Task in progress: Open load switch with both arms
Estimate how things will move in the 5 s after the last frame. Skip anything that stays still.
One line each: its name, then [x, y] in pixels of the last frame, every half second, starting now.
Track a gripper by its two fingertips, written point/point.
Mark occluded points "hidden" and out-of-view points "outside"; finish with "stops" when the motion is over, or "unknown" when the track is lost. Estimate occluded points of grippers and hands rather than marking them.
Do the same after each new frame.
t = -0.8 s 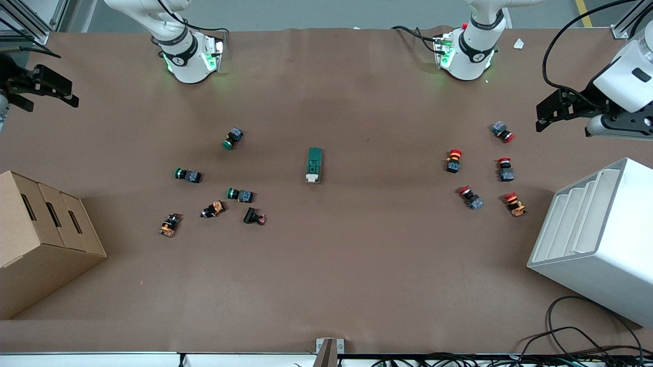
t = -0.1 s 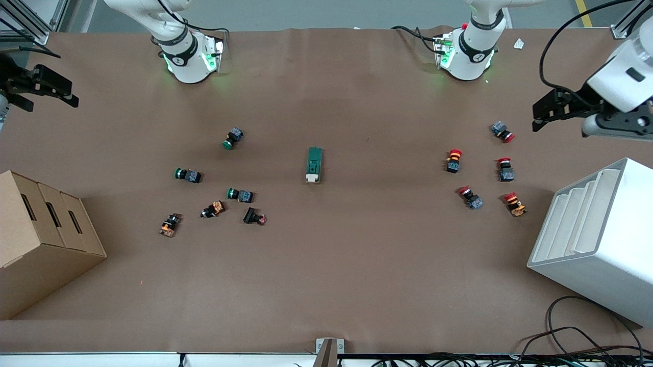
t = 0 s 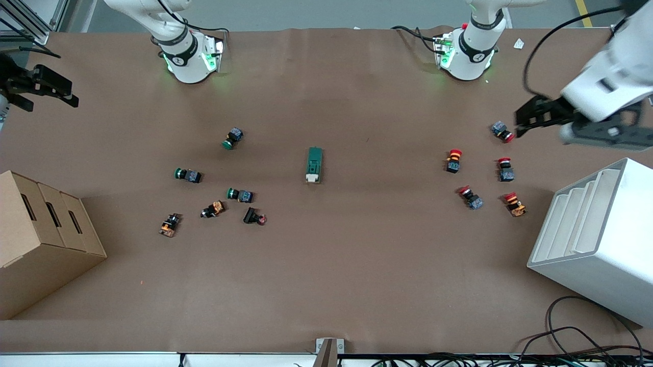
robot's left gripper: [517, 135]/[562, 140] [390, 148]/[427, 147] [321, 149]/[352, 141] [305, 156]/[331, 149] [302, 156]/[326, 155] stops
robot's right gripper: [34, 108]/[77, 103] [34, 108]/[76, 104] [34, 115]/[76, 111] [61, 155]/[96, 153] [83, 158]/[118, 162] [145, 167]/[176, 178] [193, 169]/[220, 187] [241, 178]/[261, 199] [278, 173]/[292, 196] [299, 160]/[311, 183] [297, 143]/[310, 166]

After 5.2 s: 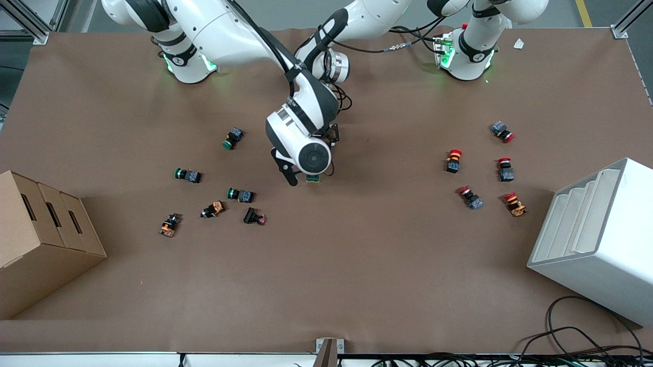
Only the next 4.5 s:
robot's left gripper: [304, 154]/[328, 155] [304, 154]/[328, 155] [304, 154]/[328, 155] [304, 154]/[329, 155] [303, 155]/[327, 155] [289, 152]/[316, 149] [317, 169]/[351, 167] [379, 198]/[419, 197] [461, 195]/[506, 193] [534, 157]/[583, 157]
robot's right gripper: [300, 137]/[314, 159] [301, 128]/[315, 150] [291, 143]/[310, 162] [206, 182]/[236, 192] [112, 193]/[147, 193] [77, 193]/[113, 193] [75, 191]/[111, 192] [70, 185]/[107, 185] [63, 161]/[101, 161] [56, 133]/[95, 133]

